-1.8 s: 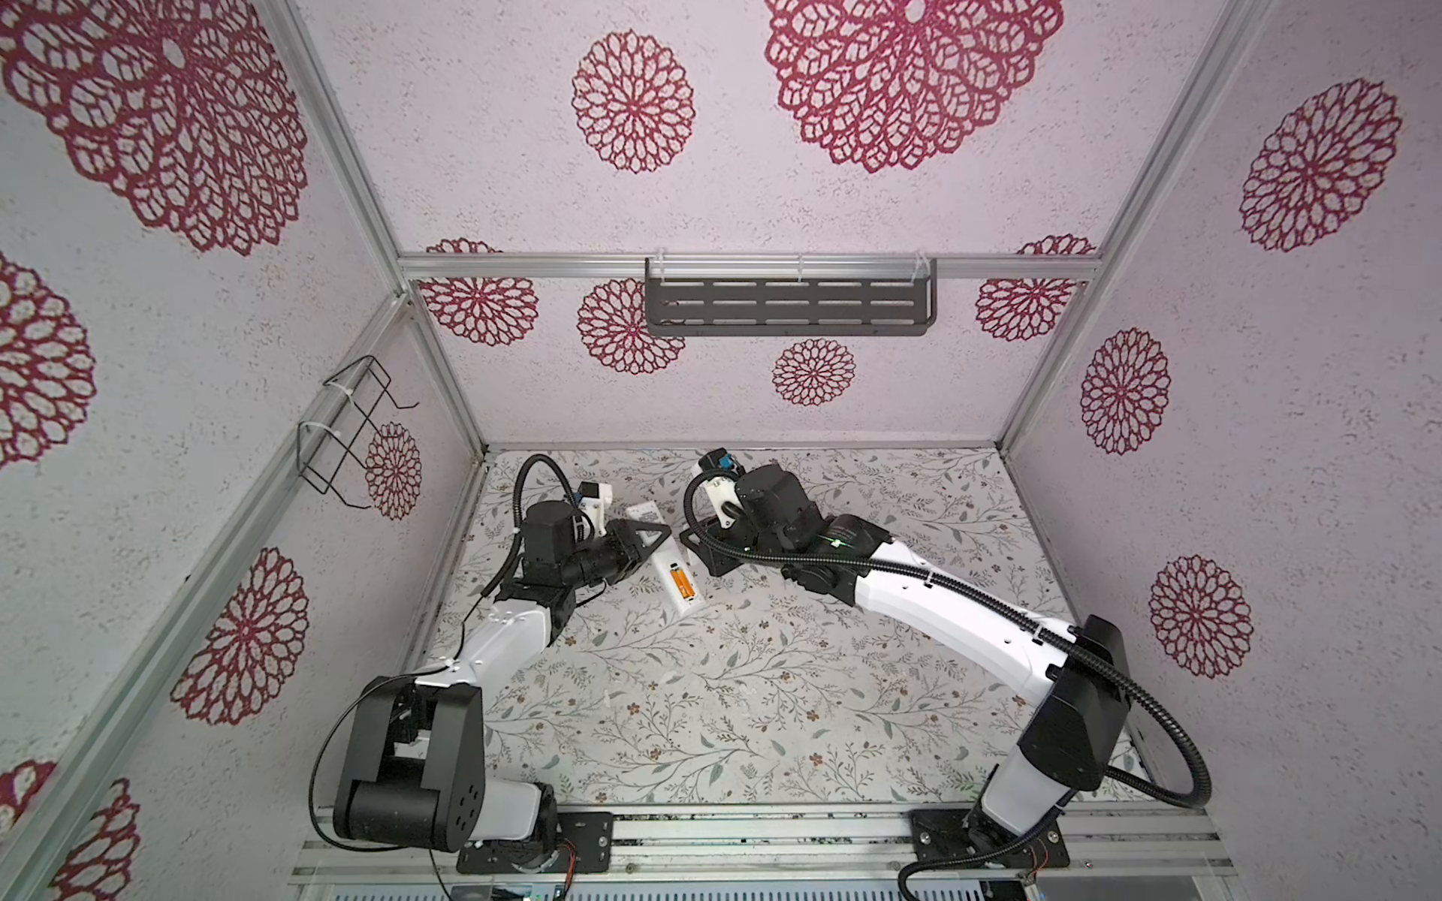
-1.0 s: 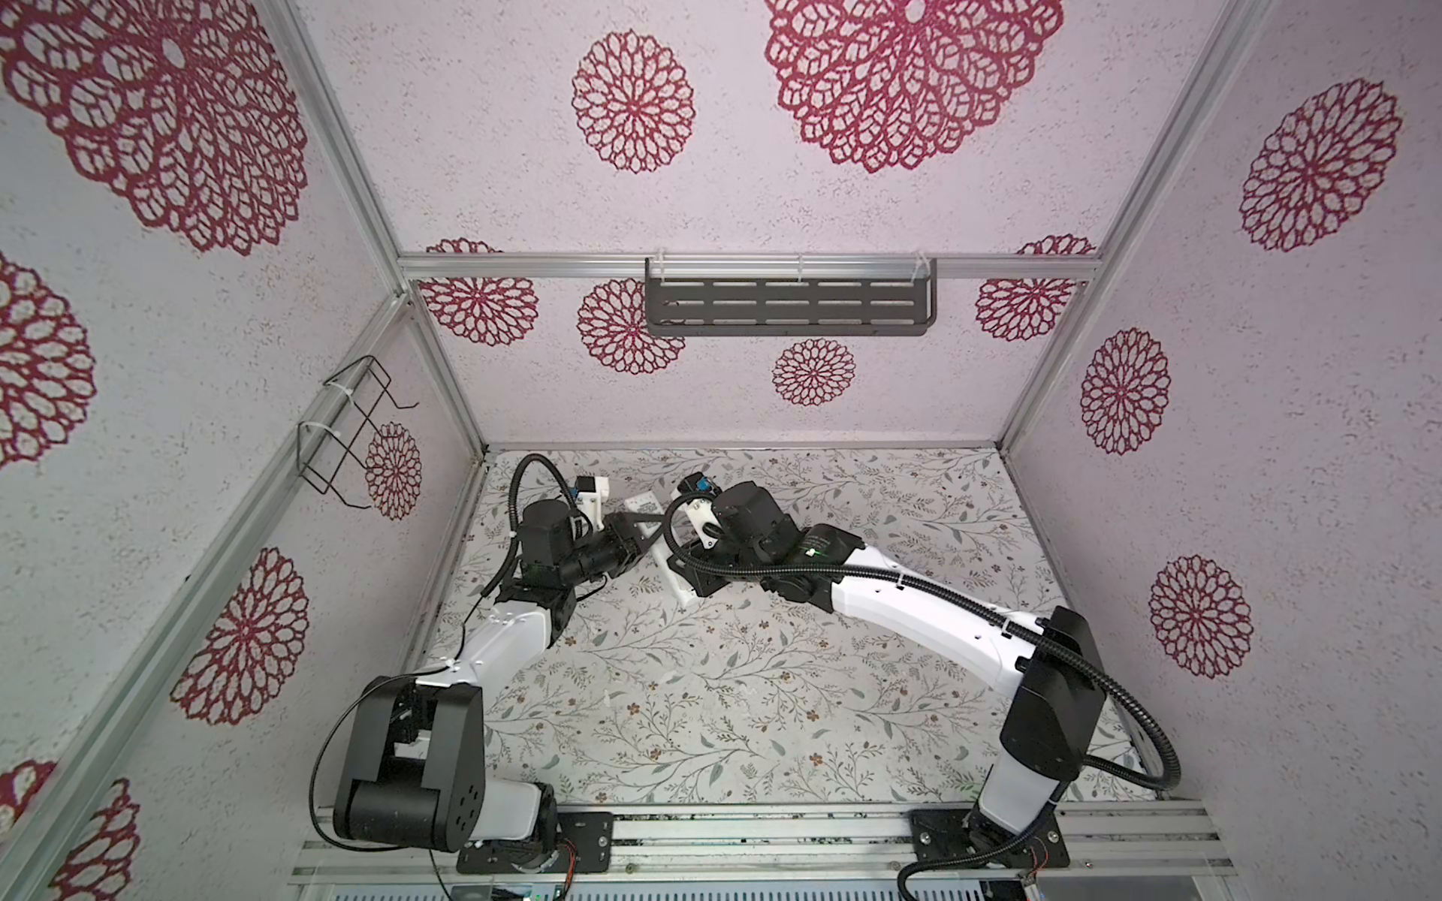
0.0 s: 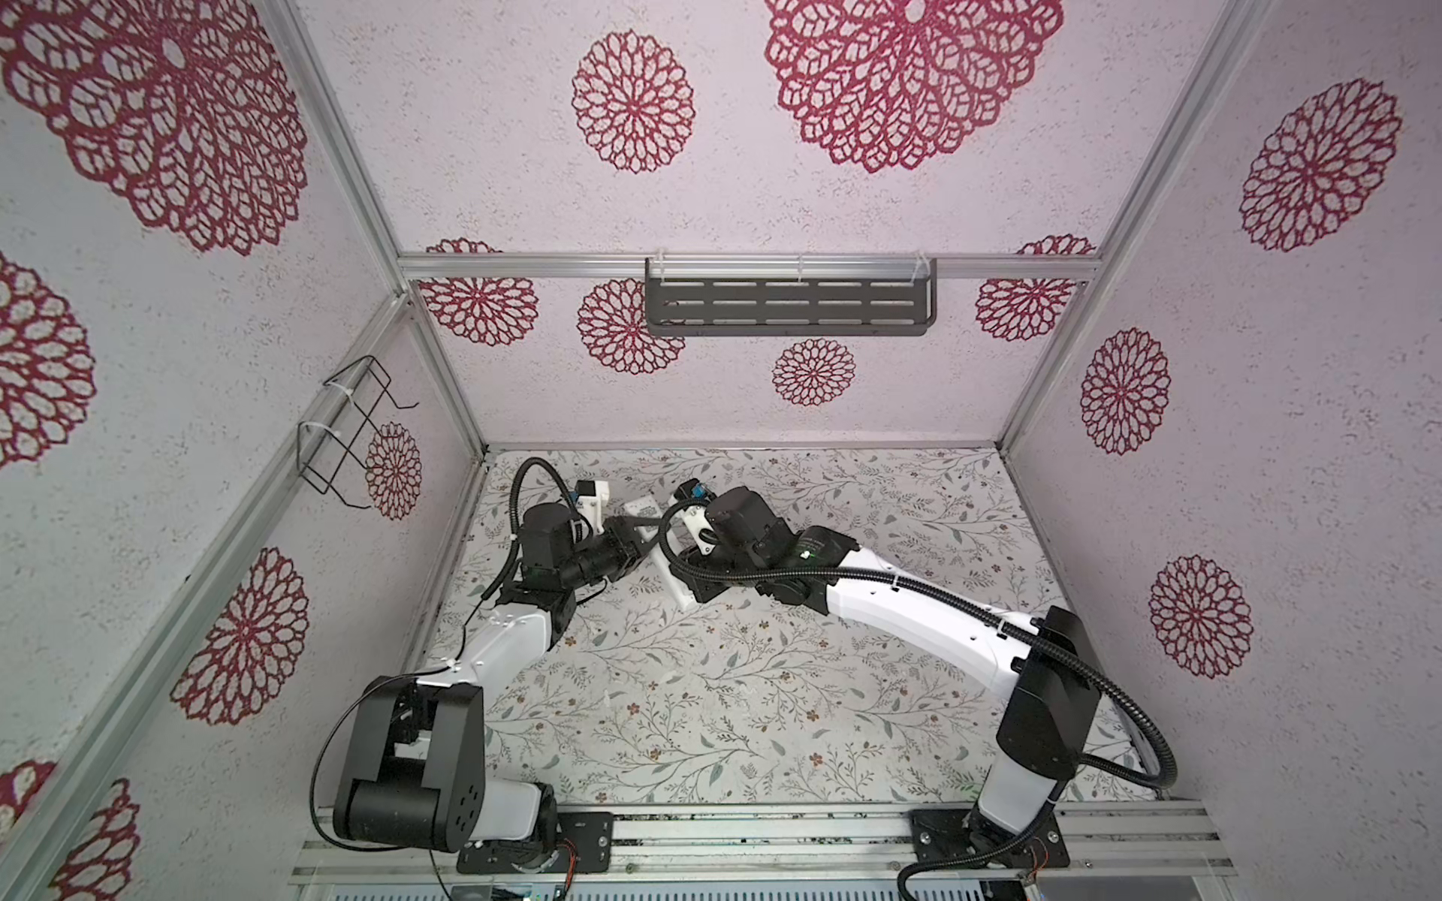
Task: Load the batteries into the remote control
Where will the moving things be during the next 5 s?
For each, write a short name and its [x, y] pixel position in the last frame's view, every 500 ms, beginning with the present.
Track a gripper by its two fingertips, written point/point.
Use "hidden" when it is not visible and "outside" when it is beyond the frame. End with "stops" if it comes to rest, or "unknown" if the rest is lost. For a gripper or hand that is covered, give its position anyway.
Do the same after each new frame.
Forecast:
white battery cover: hidden hidden hidden hidden hidden [685, 579] [682, 580] [681, 583] [677, 591] stops
robot's left gripper: [665, 530]/[669, 525] [665, 529]/[669, 524] [666, 525]/[669, 520] [667, 525]/[670, 520] [667, 521]/[670, 516] [668, 524]/[671, 519] [668, 524]/[670, 520] [667, 525]/[670, 520] [661, 536]/[665, 531] [648, 555]/[655, 549] [656, 543]/[663, 537]
robot's right gripper: [672, 569]/[685, 562] [673, 569]/[685, 562] [674, 566]/[686, 559] [674, 567]/[686, 560] [668, 572]/[696, 556] [667, 558]/[699, 541] [682, 554]/[708, 543] [687, 559]/[711, 550] [687, 568]/[717, 556] [687, 572]/[732, 555] [661, 601]/[701, 583]

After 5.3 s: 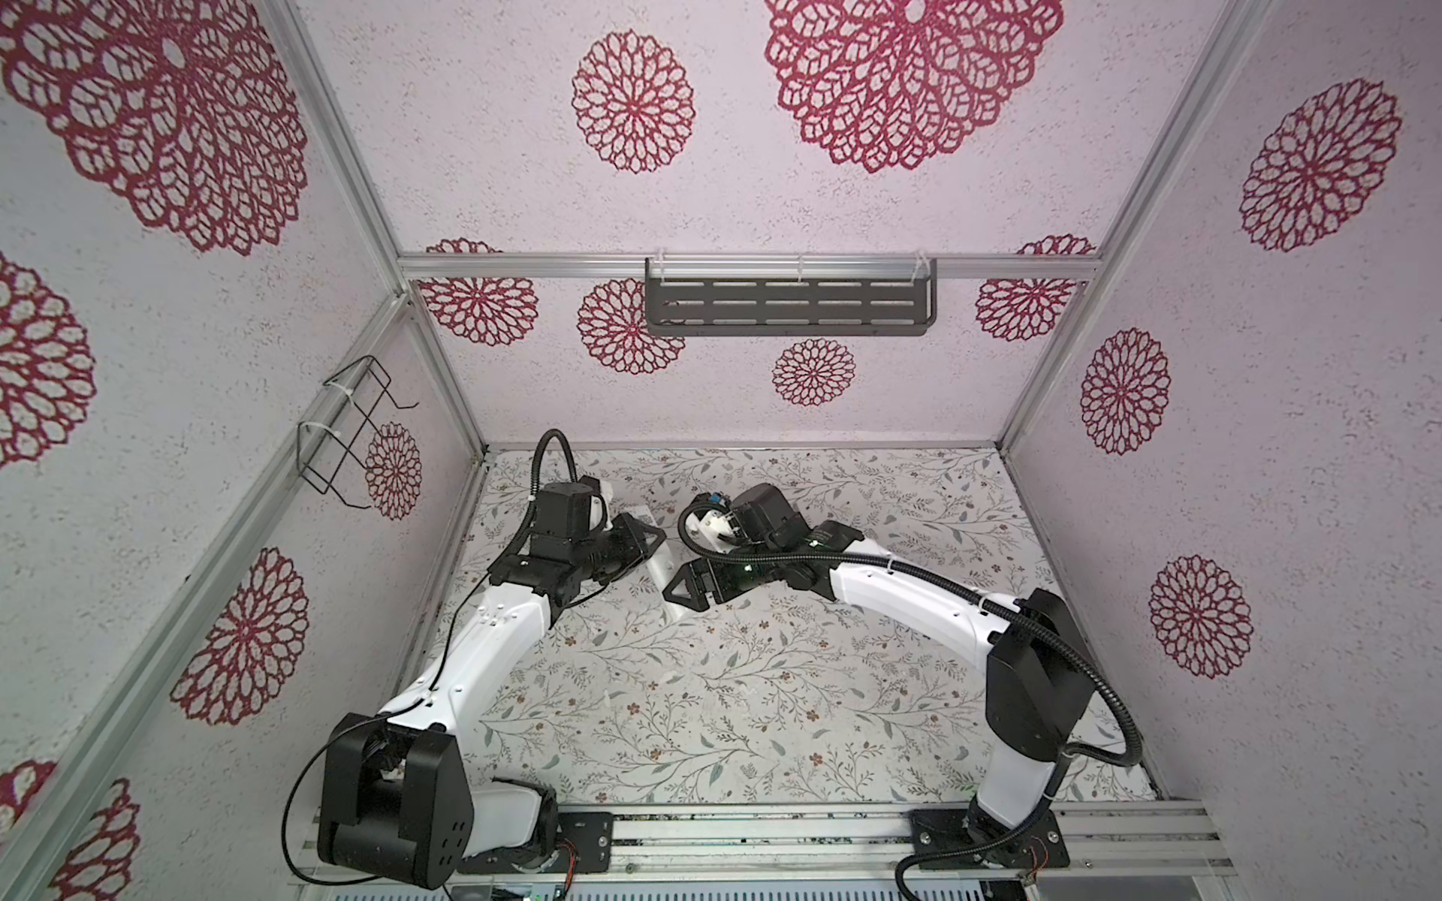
white remote control: [660, 563] [665, 552] [667, 545] [673, 530] [682, 510] [689, 490] [686, 471] [682, 468] [680, 472] [661, 503] [674, 568]
white battery cover: [674, 595] [679, 583] [680, 576] [686, 564] [695, 546] [702, 529] [696, 513] [693, 509] [692, 512] [672, 540] hidden
robot's left gripper: [657, 542]/[665, 535] [662, 529]/[669, 523] [663, 524]/[669, 519] [662, 524]/[680, 508] [651, 516]/[675, 497] [658, 498]/[677, 484] [669, 480]/[685, 465] [686, 464]/[694, 455] [688, 463]/[695, 456] [654, 499]/[671, 487] [662, 576]/[688, 568]
robot's right gripper: [665, 596]/[699, 581] [668, 591]/[687, 582] [671, 585]/[689, 577] [683, 574]/[701, 567] [700, 557]/[717, 551] [693, 532]/[704, 527] [687, 515]/[692, 511] [684, 517]/[687, 515] [685, 516]/[689, 515] [706, 540]/[727, 534] [751, 549]/[794, 536]

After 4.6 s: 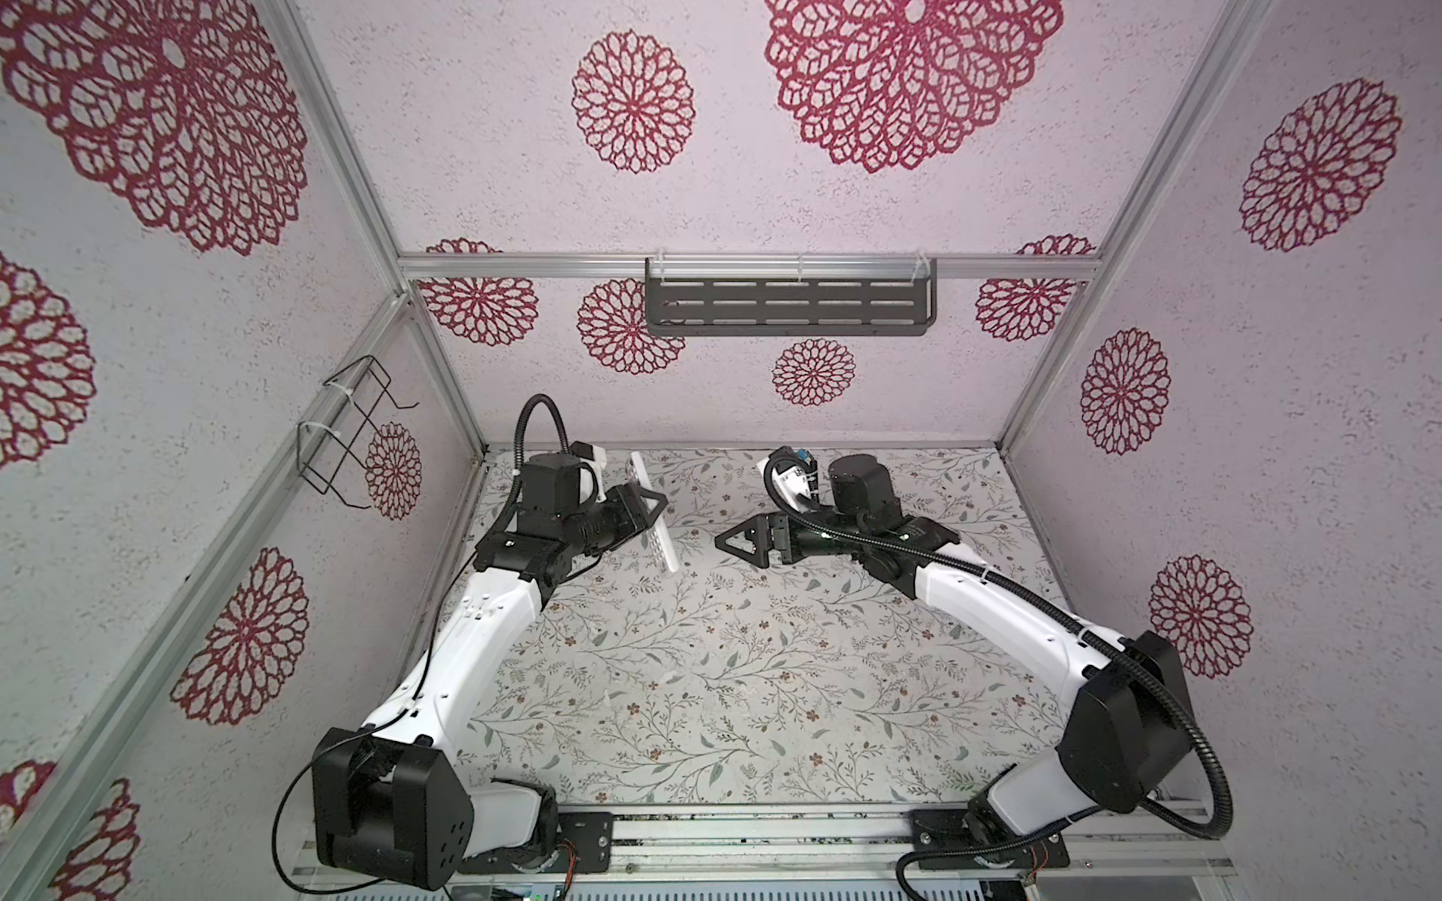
white remote control: [656, 511] [679, 582] [696, 619] [707, 626] stops
robot's left gripper: [646, 514]/[666, 501] [668, 589]/[694, 582] [685, 620]/[711, 617] [681, 629]/[732, 621] [606, 574]/[664, 555] [495, 583]/[552, 559] [483, 561]/[539, 542] stops
robot's right gripper: [717, 541]/[744, 534] [758, 553]/[803, 540] [777, 557]/[824, 545] [802, 532]/[852, 523] [866, 541]/[925, 543] [925, 590]/[985, 605] [920, 545]/[978, 553] [916, 544]/[973, 549] [919, 540]/[976, 545] [925, 550]/[982, 556] [934, 575]/[990, 584]

